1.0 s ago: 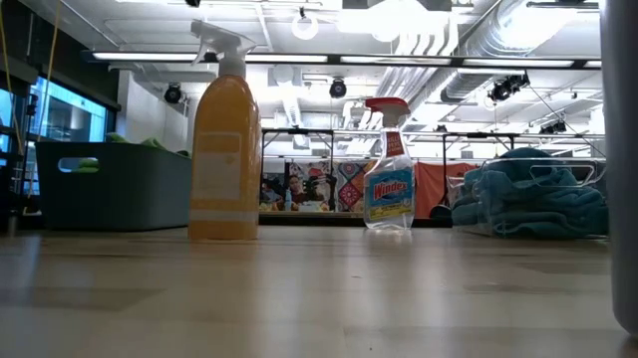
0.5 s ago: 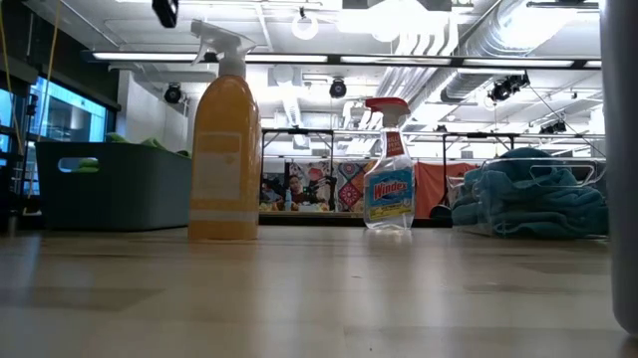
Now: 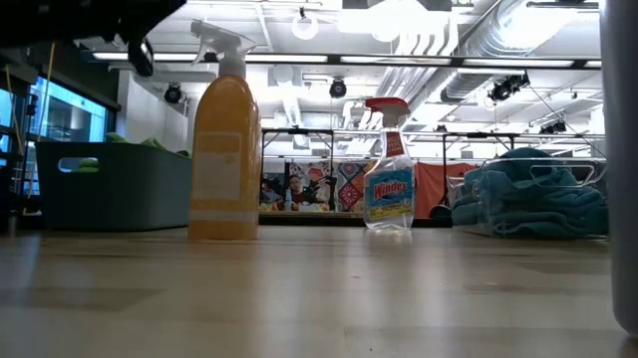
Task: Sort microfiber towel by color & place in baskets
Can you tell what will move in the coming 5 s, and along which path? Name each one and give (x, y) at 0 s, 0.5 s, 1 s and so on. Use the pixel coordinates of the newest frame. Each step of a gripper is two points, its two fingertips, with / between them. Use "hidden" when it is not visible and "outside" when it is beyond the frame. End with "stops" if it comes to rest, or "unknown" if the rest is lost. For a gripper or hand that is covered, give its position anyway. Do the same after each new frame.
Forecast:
robot's left gripper: outside (175, 35)/(175, 35) (178, 58)/(178, 58) (178, 59)/(178, 59) (178, 59)/(178, 59) (178, 59)/(178, 59) (178, 63)/(178, 63) (164, 45)/(164, 45) (160, 42)/(160, 42) (157, 71)/(157, 71) (158, 72)/(158, 72)
robot's right gripper: outside outside (462, 23)/(462, 23) (489, 60)/(489, 60) (510, 56)/(510, 56) (508, 94)/(508, 94) (508, 96)/(508, 96) (511, 79)/(511, 79) stops

